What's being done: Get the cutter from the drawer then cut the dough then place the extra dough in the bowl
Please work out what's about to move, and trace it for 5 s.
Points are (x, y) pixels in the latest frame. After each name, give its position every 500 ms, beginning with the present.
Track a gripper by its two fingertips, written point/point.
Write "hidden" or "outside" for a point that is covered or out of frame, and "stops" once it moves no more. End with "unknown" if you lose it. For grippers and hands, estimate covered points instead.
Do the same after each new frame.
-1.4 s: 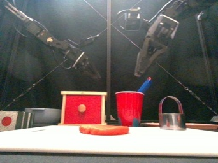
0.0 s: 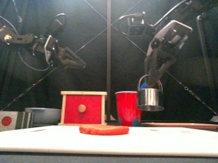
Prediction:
round metal cutter with handle: (150, 96) (127, 102) (108, 107) (106, 109) stops
left gripper: (85, 66)/(84, 67) (79, 67)/(78, 68) (75, 69)/(74, 69) (75, 71)/(74, 72) (75, 72)/(74, 73) (75, 72)/(74, 73) (79, 55)/(78, 56) (86, 65)/(85, 67) (94, 80)/(92, 82) (99, 89)/(97, 91) (104, 97)/(102, 98)
right gripper: (149, 87)/(151, 86) (127, 92)/(128, 91) (108, 96)/(110, 95) (106, 97)/(108, 96) (104, 98)/(106, 98) (96, 81)/(100, 80) (110, 67)/(112, 68) (115, 78)/(116, 80) (111, 84)/(112, 86) (109, 90)/(110, 91) (108, 96)/(109, 97)

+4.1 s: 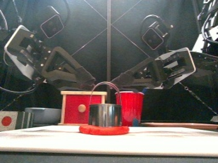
round metal cutter with handle: (105, 110) (105, 110) (105, 110) (105, 110) (105, 110) (105, 111) (105, 113) (106, 116) stops
left gripper: (95, 83)/(94, 85) (100, 91)/(98, 92) (105, 99)/(103, 100) (104, 100)/(102, 102) (103, 100)/(101, 101) (101, 102)/(99, 103) (99, 104)/(97, 105) (99, 107)/(97, 109) (99, 108)/(98, 110) (100, 108)/(98, 110) (103, 106)/(98, 109)
right gripper: (110, 84)/(111, 86) (109, 91)/(110, 92) (108, 97)/(109, 99) (109, 101)/(110, 102) (108, 101)/(109, 102) (109, 103)/(111, 104) (111, 104)/(112, 105) (111, 108)/(113, 109) (110, 109)/(111, 110) (109, 109)/(111, 110) (108, 109)/(110, 110)

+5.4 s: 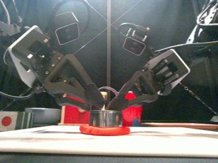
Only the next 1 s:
left gripper: (105, 104)/(98, 109) (96, 105)/(92, 108) (88, 105)/(85, 107)

